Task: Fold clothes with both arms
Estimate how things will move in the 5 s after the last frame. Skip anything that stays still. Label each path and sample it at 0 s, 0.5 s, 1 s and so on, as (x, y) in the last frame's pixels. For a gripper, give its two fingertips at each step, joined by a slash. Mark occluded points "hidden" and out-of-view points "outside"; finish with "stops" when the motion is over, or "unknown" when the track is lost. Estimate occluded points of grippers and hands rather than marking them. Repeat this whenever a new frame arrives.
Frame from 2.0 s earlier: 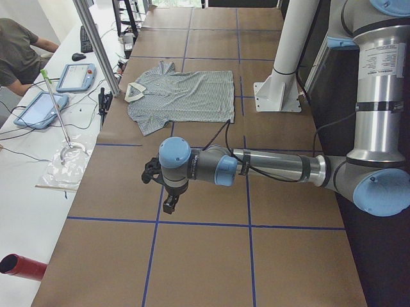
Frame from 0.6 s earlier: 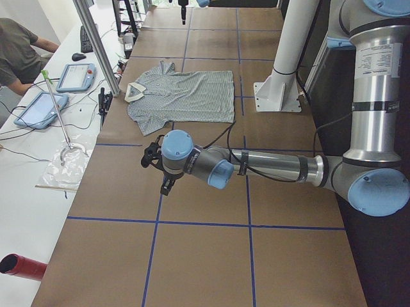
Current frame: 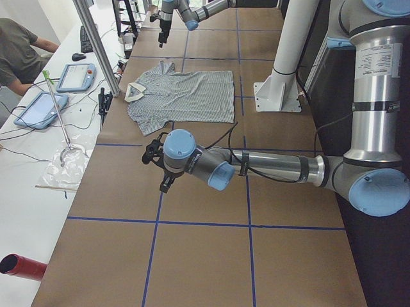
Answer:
robot's left gripper: (167, 187)/(178, 168) (167, 187)/(179, 168) (167, 185)/(179, 166) (166, 185)/(178, 166) (167, 185)/(179, 167) (167, 185)/(179, 167) (166, 184)/(178, 166) (165, 183)/(178, 165) (164, 183)/(177, 165) (160, 163)/(171, 146) (152, 143)/(158, 129)
robot's right gripper: (162, 50)/(166, 46) (159, 62)/(163, 58) (160, 63)/(164, 60) (162, 64)/(164, 62) (163, 67)/(165, 64) (163, 65)/(163, 65) (162, 67)/(162, 67) (157, 78)/(157, 78) (154, 81)/(154, 80) (151, 82)/(155, 76) (156, 72)/(160, 67)

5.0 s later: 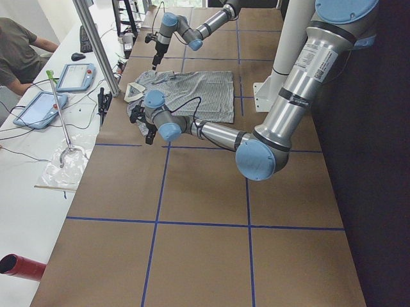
robot's left gripper: (152, 143)/(158, 129) (146, 134)/(150, 123) (141, 135)/(144, 128) (140, 137)/(143, 131) (142, 137)/(145, 131) (143, 137)/(146, 132) (144, 127)/(144, 127) (150, 107)/(150, 107) (156, 105)/(156, 104) (155, 104)/(155, 104) (161, 98)/(162, 91)
robot's right gripper: (155, 72)/(160, 67) (164, 62)/(168, 59) (166, 62)/(170, 58) (167, 62)/(170, 59) (167, 62)/(170, 59) (167, 62)/(170, 59) (167, 62)/(170, 59) (167, 63)/(170, 59) (167, 63)/(171, 59) (168, 64)/(171, 60) (177, 69)/(182, 66)

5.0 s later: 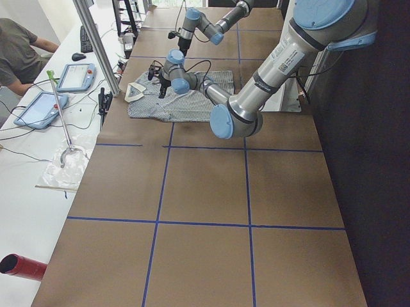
robot's left gripper: (161, 98)/(162, 92) (170, 99)/(172, 91) (173, 101)/(174, 92) (173, 101)/(175, 92) (174, 104)/(175, 95) (174, 105)/(176, 96) (184, 100)/(184, 91) (210, 112)/(209, 103) (226, 123)/(224, 115) (230, 125)/(229, 117) (233, 124)/(231, 117)
robot's right gripper: (177, 69)/(181, 66) (203, 72)/(209, 69) (222, 74)/(228, 71) (228, 76)/(234, 73) (228, 76)/(234, 72) (230, 75)/(232, 74) (231, 72)/(231, 72) stops

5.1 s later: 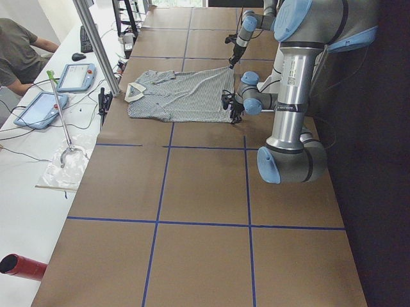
striped polo shirt: (182, 96) (187, 94) (193, 93) (198, 91) (191, 92) (184, 93) (177, 94) stops
robot's left gripper: (233, 125)/(231, 118) (232, 122)/(232, 122) (235, 112)/(235, 112) (250, 103)/(249, 103) (237, 97)/(237, 97) (193, 97)/(193, 97) (166, 103)/(166, 103) (157, 113)/(157, 113) (154, 113)/(154, 113) (154, 110)/(154, 110) (155, 104)/(155, 104)
robot's right gripper: (232, 70)/(232, 70) (232, 70)/(232, 70) (235, 68)/(235, 68) (246, 61)/(246, 61) (234, 57)/(234, 57) (203, 62)/(203, 61) (178, 63)/(179, 63) (168, 66)/(168, 66) stops

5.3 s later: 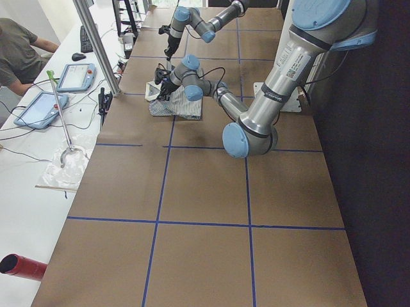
robot's left gripper: (159, 99)/(159, 99) (162, 94)/(162, 94) (161, 100)/(161, 100) (159, 106)/(159, 106) (157, 109)/(157, 109) (156, 110)/(157, 109) (154, 105)/(154, 103) (157, 98)/(157, 95) stops
robot's right gripper: (169, 63)/(170, 63) (171, 58)/(172, 58) (170, 59)/(170, 59) (166, 63)/(166, 63) (166, 66)/(166, 66) (166, 68)/(167, 67) (165, 68)/(168, 66) (173, 66)/(177, 64) (191, 69)/(196, 66) (197, 72)/(202, 69) (198, 73)/(203, 70)

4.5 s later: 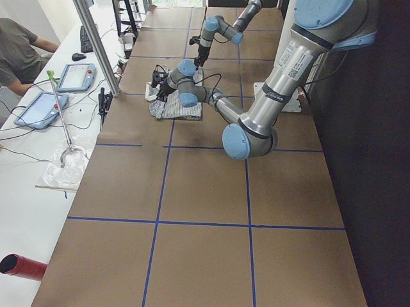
striped polo shirt: (176, 94) (176, 94) (179, 93) (188, 91) (214, 82) (221, 80) stops
robot's left gripper: (158, 100)/(158, 97) (158, 100)/(158, 97) (158, 101)/(158, 98) (158, 100)/(158, 97) (165, 90)/(165, 87) (178, 92)/(178, 87) (199, 101)/(198, 95) (213, 106)/(211, 100) (221, 109)/(219, 102) (222, 110)/(220, 105) (220, 107)/(220, 107)
robot's right gripper: (197, 72)/(202, 69) (198, 73)/(203, 70) (201, 71)/(201, 71) (216, 67)/(216, 67) (250, 63)/(250, 63) (256, 60)/(259, 57) (240, 54)/(246, 51) (236, 54)/(242, 51) stops

